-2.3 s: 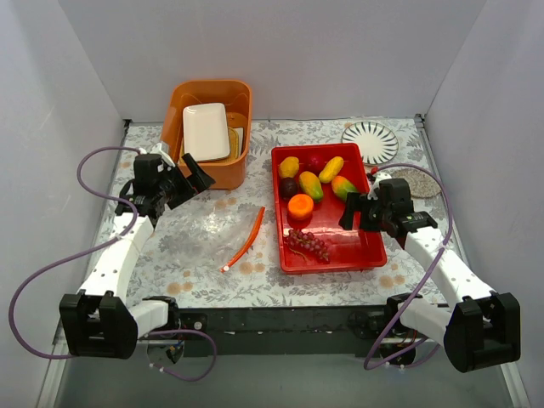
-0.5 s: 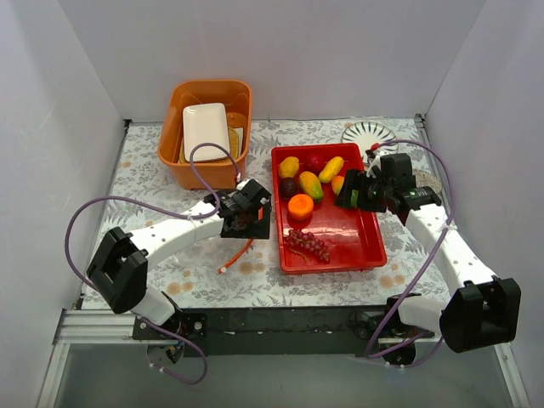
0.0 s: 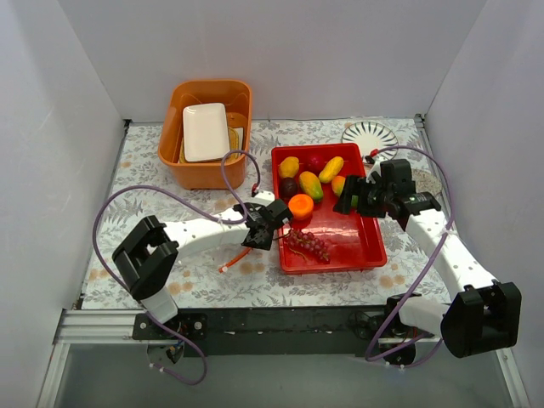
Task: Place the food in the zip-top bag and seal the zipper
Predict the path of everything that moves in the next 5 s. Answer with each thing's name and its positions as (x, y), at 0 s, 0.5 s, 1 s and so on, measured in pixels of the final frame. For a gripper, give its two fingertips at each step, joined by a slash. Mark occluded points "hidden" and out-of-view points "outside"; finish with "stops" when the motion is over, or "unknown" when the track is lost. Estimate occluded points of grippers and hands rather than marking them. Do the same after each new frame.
clear zip-top bag with orange zipper: (214, 236) (214, 236) (211, 232) (208, 227) stops
bunch of red grapes: (308, 245) (308, 245) (308, 245) (308, 245) (308, 245) (308, 245) (309, 245) (312, 245) (314, 244) (316, 244) (317, 238)
robot's left gripper: (237, 238)/(256, 242) (240, 237)/(242, 237) (238, 225)/(240, 225) (231, 212)/(232, 211) (231, 213)/(233, 213) (234, 216)/(235, 215) stops
robot's right gripper: (334, 208)/(357, 210) (335, 212)/(357, 215) (333, 215)/(356, 217) (320, 229)/(343, 227) (317, 233)/(340, 227) (305, 243)/(326, 232) (295, 246)/(313, 233) (299, 241)/(304, 237) (303, 243)/(309, 239) (305, 242)/(310, 239) (307, 236)/(312, 233)

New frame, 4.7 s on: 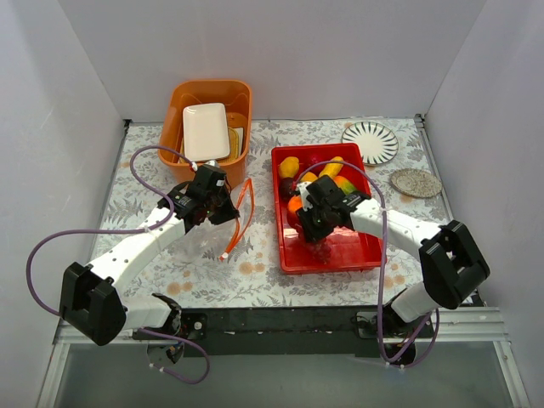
clear zip-top bag with orange zipper: (209, 224) (212, 224) (221, 222) (223, 220) (226, 220) (232, 228) (240, 236) (238, 225) (235, 216) (211, 212) (217, 223)
bunch of red grapes: (318, 243) (316, 233) (277, 209) (262, 219) (257, 219) (249, 216) (243, 236) (240, 234) (236, 229) (198, 230) (198, 239)
robot's left gripper: (237, 215)/(238, 215) (238, 215)/(239, 214) (245, 212)/(247, 212) (248, 210)/(249, 209) (248, 210)/(249, 209) (248, 215)/(249, 214) (239, 202)/(240, 201) (236, 202)/(237, 201) (207, 184)/(208, 183) (194, 176)/(195, 175) (213, 222)/(214, 222)
robot's right gripper: (306, 240)/(311, 237) (304, 228)/(309, 226) (269, 199)/(274, 199) (252, 205)/(255, 206) (249, 204)/(252, 205) (235, 201)/(239, 202) (250, 199)/(269, 194) (259, 217)/(275, 214) (254, 195)/(254, 195) (240, 214)/(240, 214) (255, 227)/(266, 223)

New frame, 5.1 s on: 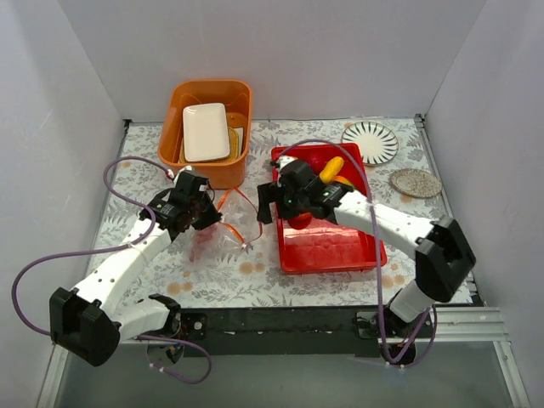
round orange fruit: (300, 207) (300, 207) (299, 208) (299, 209) (303, 214) (309, 218) (307, 224) (299, 226) (288, 225) (271, 213) (247, 213)
robot's left gripper: (218, 218)/(219, 217) (233, 212)/(234, 211) stops
robot's right gripper: (258, 218)/(282, 211) (312, 209)/(336, 215) (302, 208)/(321, 216) (299, 207)/(308, 211) (307, 212)/(314, 215) (312, 217)/(320, 219) (312, 225)/(321, 226) (303, 224)/(312, 225) (292, 224)/(301, 224) (274, 213)/(283, 212) (254, 208)/(263, 207)

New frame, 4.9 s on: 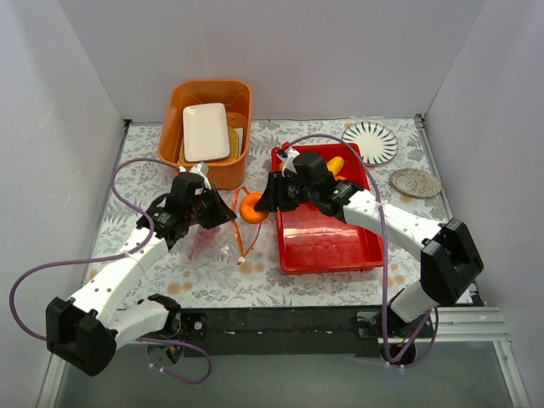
round orange fruit: (254, 208) (225, 227) stops
orange-green mango: (345, 190) (345, 190) hidden (347, 193) (345, 195) (340, 203) (336, 211) (333, 220) (327, 222) (318, 220) (308, 216)
robot's right gripper: (256, 208)/(265, 206) (243, 216)/(264, 209) (291, 195)/(319, 196) (334, 193)/(361, 192) (329, 191)/(351, 185) (329, 203)/(347, 199) (327, 209)/(344, 206) (323, 219)/(341, 217) (317, 218)/(334, 216) (311, 220)/(328, 218) (299, 212)/(316, 211)

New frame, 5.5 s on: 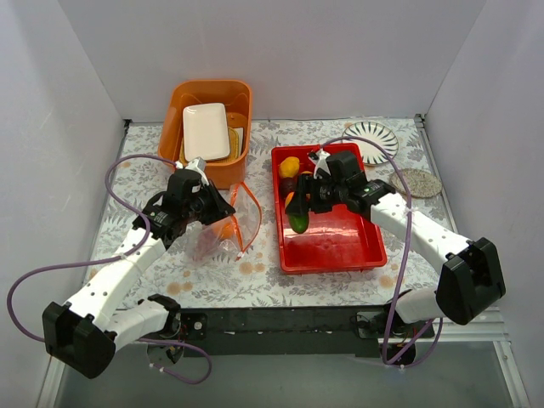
clear zip-top bag with orange zipper: (225, 226) (225, 226) (226, 227) (226, 227) (226, 227) (223, 220) (203, 188) (190, 225) (216, 237) stops
bunch of red grapes: (205, 242) (205, 242) (204, 242) (204, 242) (204, 242) (204, 237) (197, 218) (163, 255) (193, 257) stops
round orange fruit: (224, 228) (223, 228) (223, 227) (222, 227) (221, 227) (222, 221) (217, 193) (173, 230) (209, 233) stops
orange-green mango: (297, 212) (279, 217) (261, 223) (242, 229) (238, 230) (232, 227) (202, 221) (179, 257) (215, 256) stops
robot's left gripper: (233, 210)/(234, 210) (234, 211)/(235, 210) (236, 212)/(237, 211) (234, 211)/(235, 211) (232, 210)/(233, 210) (229, 210)/(230, 209) (161, 171)/(162, 170) (177, 193)/(178, 192) (209, 216)/(211, 216) (218, 211)/(219, 211) (221, 212)/(222, 212)
robot's right gripper: (286, 210)/(301, 209) (264, 210)/(276, 209) (240, 213)/(252, 212) (240, 216)/(257, 212) (254, 204)/(272, 199) (261, 217)/(261, 217) (210, 174)/(210, 174) (231, 213)/(231, 213) (256, 206)/(272, 203) (306, 178)/(324, 178) (307, 182)/(324, 181)

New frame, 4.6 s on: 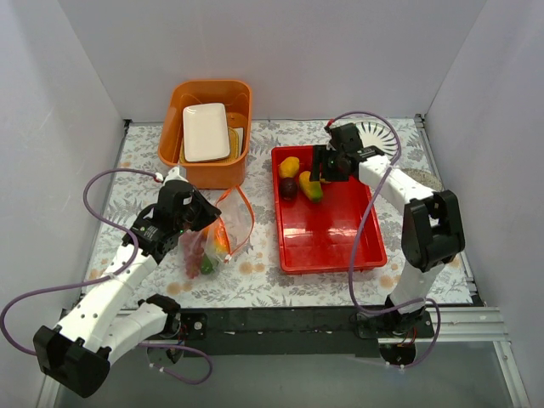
yellow-green papaya: (311, 186) (311, 186) (312, 186) (314, 190) (313, 192) (288, 199) (253, 210) (241, 217) (235, 223) stops
robot's right gripper: (310, 179)/(327, 179) (307, 182)/(323, 181) (304, 189)/(323, 187) (307, 195)/(322, 193) (307, 196)/(322, 195) (285, 200)/(299, 198) (248, 217)/(259, 215) (236, 218)/(248, 216) (233, 217)/(252, 213) (244, 209)/(264, 204) (252, 221)/(254, 220)

